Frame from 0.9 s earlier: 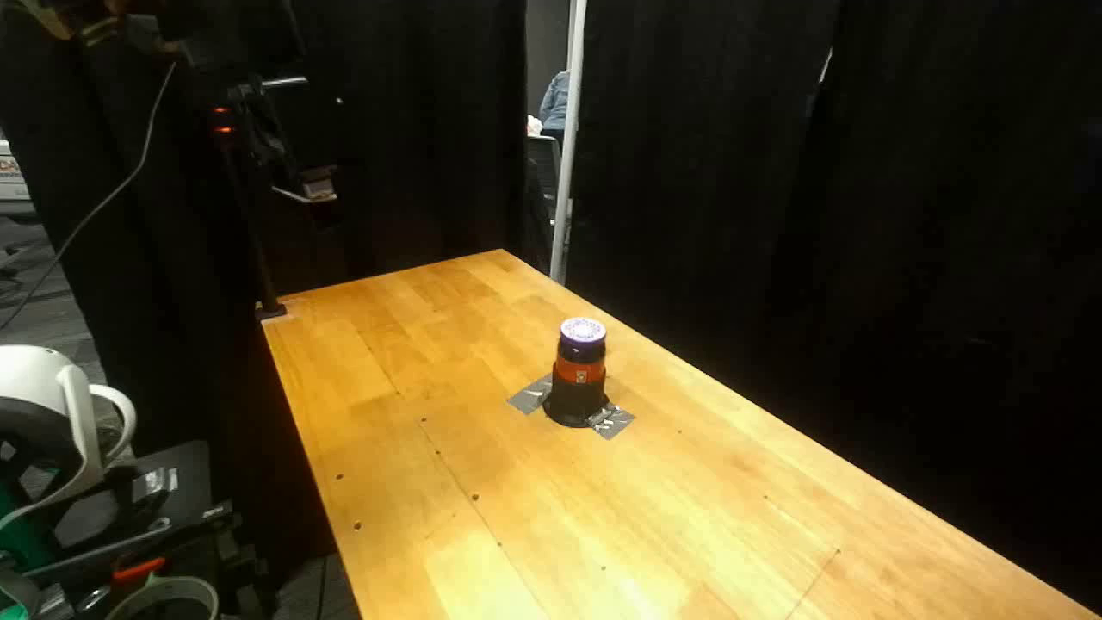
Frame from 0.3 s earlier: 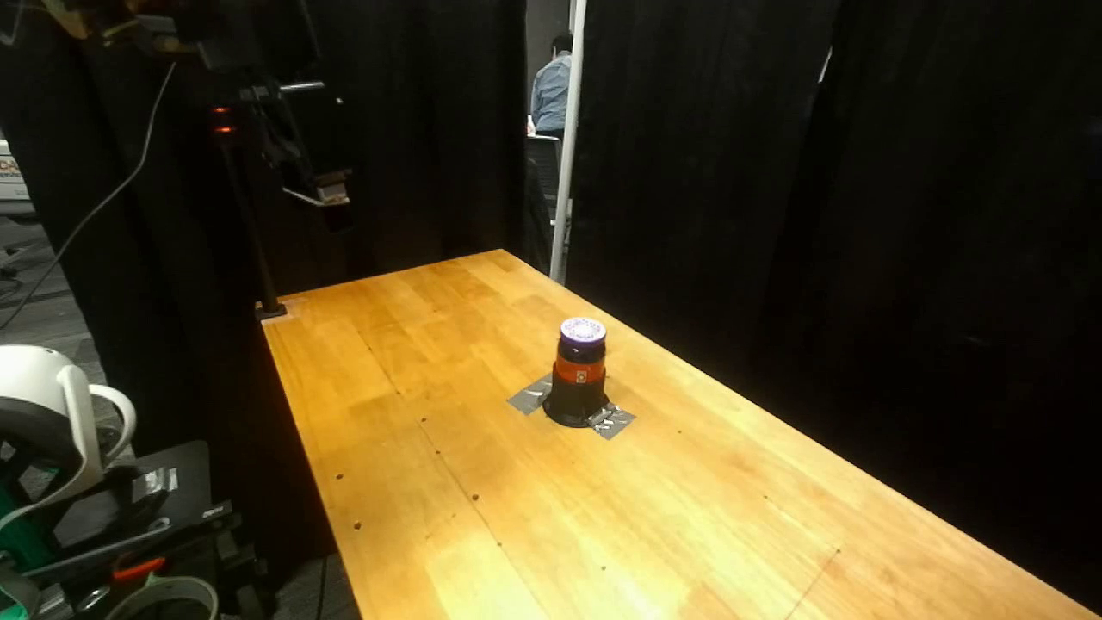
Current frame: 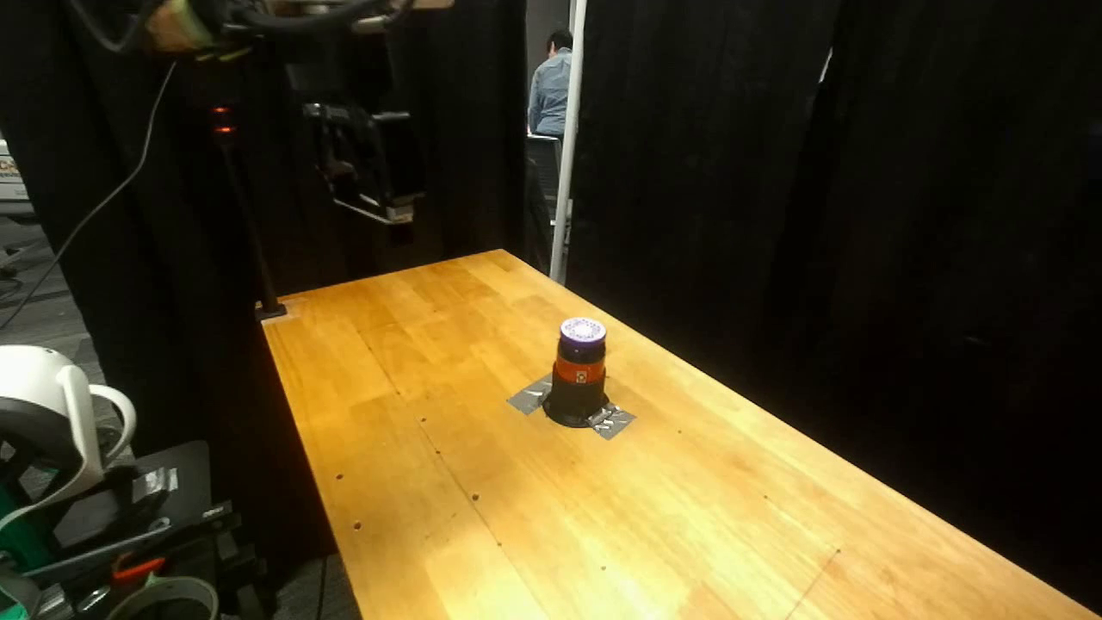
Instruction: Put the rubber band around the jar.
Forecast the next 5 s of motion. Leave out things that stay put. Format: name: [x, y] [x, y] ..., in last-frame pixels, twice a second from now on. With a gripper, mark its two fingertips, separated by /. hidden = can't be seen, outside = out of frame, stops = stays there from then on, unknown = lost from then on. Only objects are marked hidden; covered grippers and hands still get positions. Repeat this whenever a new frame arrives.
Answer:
rubber band: [372, 210] [479, 241] [547, 273] [596, 304] [601, 331] [583, 340] [566, 346] [558, 354] [560, 358] [567, 357] [573, 356]
gripper: [406, 246]/[360, 224] [508, 269]/[462, 240] [586, 303]/[542, 274] [619, 330]/[577, 302] [618, 360]/[577, 329] [599, 370]/[559, 338] [584, 374]/[543, 342] [574, 381]/[533, 349] [557, 375]/[532, 360] [528, 374]/[522, 370] [513, 356]/[507, 352]

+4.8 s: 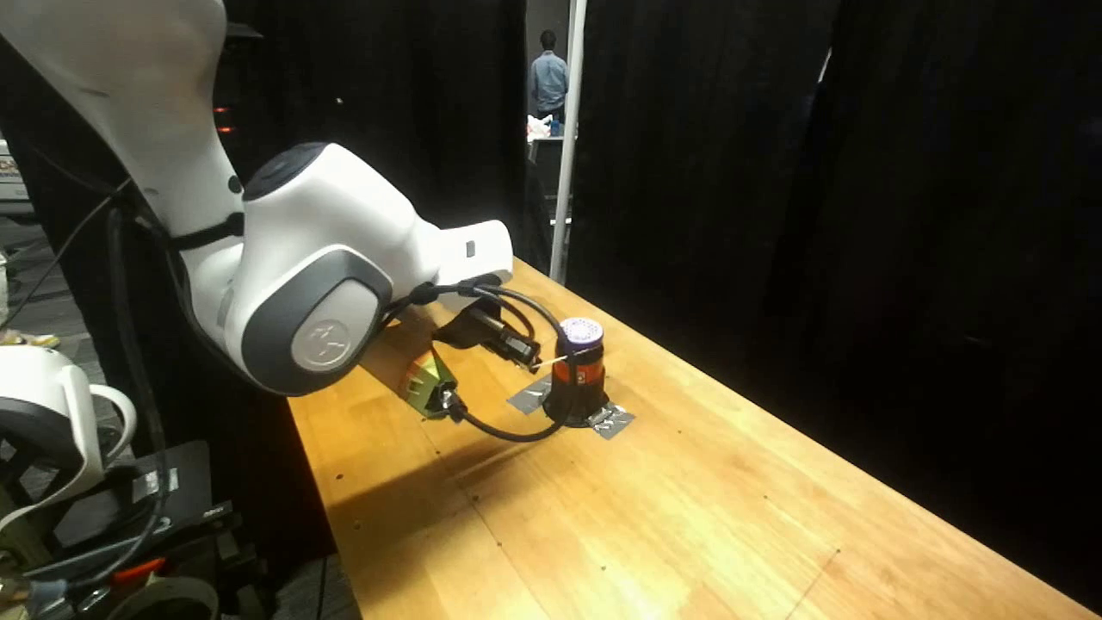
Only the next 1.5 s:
gripper: [534, 365]/[526, 361] [498, 343]/[492, 340] [519, 306]/[513, 303] [522, 301]/[503, 295]

